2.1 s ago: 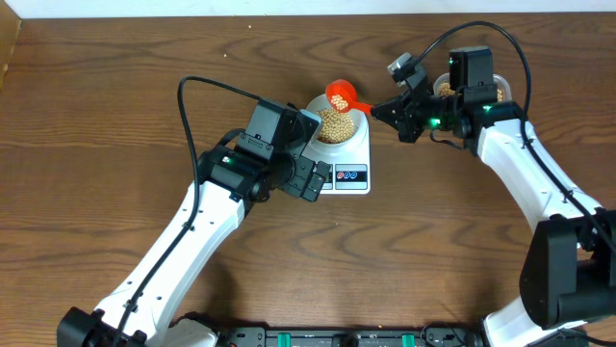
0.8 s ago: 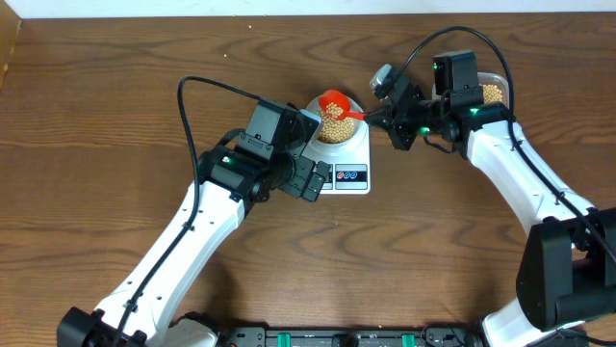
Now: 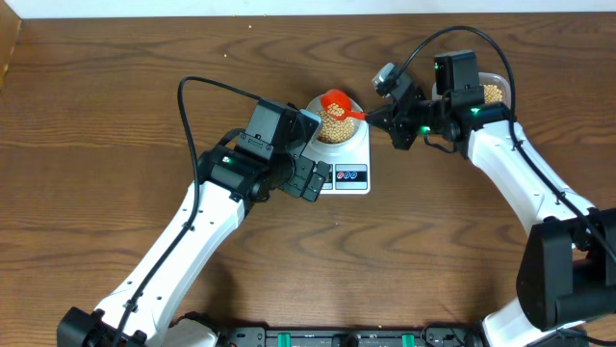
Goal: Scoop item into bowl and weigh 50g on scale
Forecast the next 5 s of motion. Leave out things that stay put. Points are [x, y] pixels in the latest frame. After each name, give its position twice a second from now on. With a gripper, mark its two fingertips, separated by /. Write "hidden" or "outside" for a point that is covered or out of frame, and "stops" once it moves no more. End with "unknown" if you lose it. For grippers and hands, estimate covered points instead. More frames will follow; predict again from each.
red measuring scoop: [349, 110] [356, 103] [355, 103] [355, 99] [429, 68] [476, 87] [491, 95] [486, 94] [481, 98] [475, 107] [469, 116]
robot's right gripper: [369, 117]/[369, 117] [373, 113]/[373, 113] [372, 113]/[372, 113] [376, 107]/[376, 107] [465, 78]/[465, 78] [506, 99]/[506, 99] [491, 108]/[491, 108] [489, 106]/[489, 106] [483, 104]/[483, 104] [465, 105]/[486, 123] [473, 126]/[504, 154]

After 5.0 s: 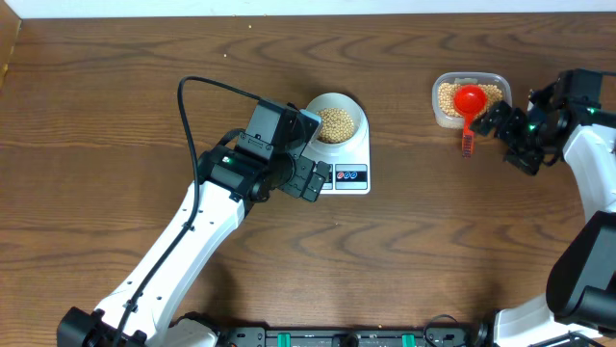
robot's left gripper: [282, 151]/[324, 175] [282, 151]/[324, 175] [282, 152]/[324, 175] [282, 152]/[324, 175] [282, 152]/[324, 175] [282, 152]/[324, 175] [282, 152]/[324, 175] [282, 152]/[324, 175] [278, 154]/[320, 177] [222, 122]/[275, 137] [165, 167]/[222, 169]
robot's right gripper: [473, 126]/[504, 154] [476, 124]/[510, 146] [478, 173]/[525, 180] [490, 224]/[553, 224] [481, 198]/[544, 193] [463, 193]/[520, 187] [459, 195]/[514, 190] stops

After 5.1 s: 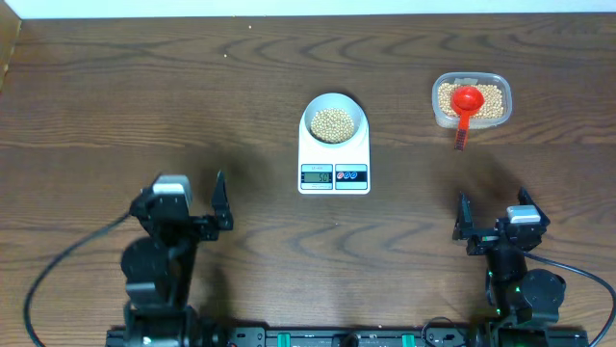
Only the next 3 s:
robot's left gripper: [165, 175]/[220, 176] [169, 196]/[221, 194] stops

